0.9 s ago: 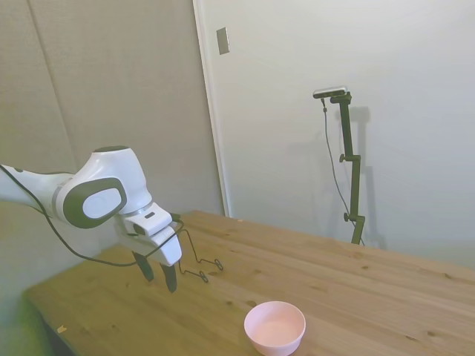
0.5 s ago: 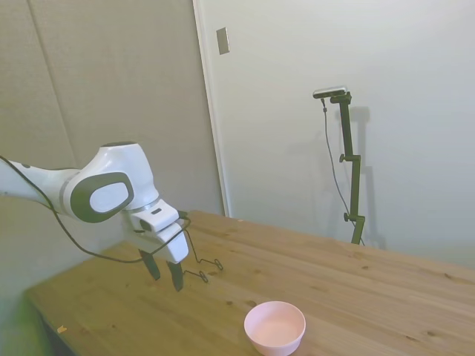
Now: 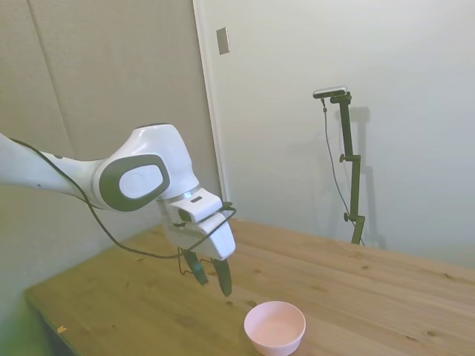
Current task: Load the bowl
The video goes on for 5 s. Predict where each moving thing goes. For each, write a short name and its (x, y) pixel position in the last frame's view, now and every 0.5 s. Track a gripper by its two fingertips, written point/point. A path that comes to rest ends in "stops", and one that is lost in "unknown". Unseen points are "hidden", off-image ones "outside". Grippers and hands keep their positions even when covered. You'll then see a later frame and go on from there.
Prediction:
pink bowl: (275, 329) (275, 329) (275, 329) (272, 323) (266, 310) (260, 297) (247, 279) (226, 255) (210, 241) (203, 243) (201, 245)
gripper: (227, 290)/(206, 281) (271, 313)/(247, 301) (279, 331)/(255, 317) (272, 333)/(255, 321) (265, 329)/(258, 323) (257, 312)/(257, 312) (229, 251)/(229, 251) (216, 232)/(216, 232) (190, 230)/(190, 230) (190, 231)/(190, 231) (185, 230)/(185, 230)

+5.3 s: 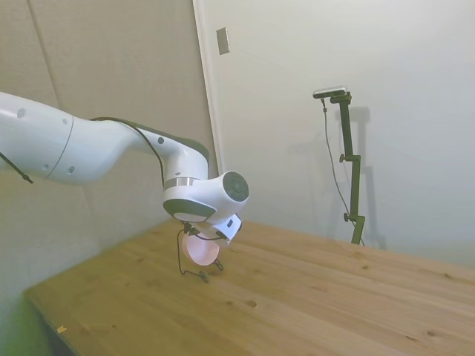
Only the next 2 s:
gripper: (189, 233)/(189, 233) (186, 235)/(186, 235) (186, 239)/(186, 239) (186, 242)/(186, 242) (188, 244)/(182, 239)

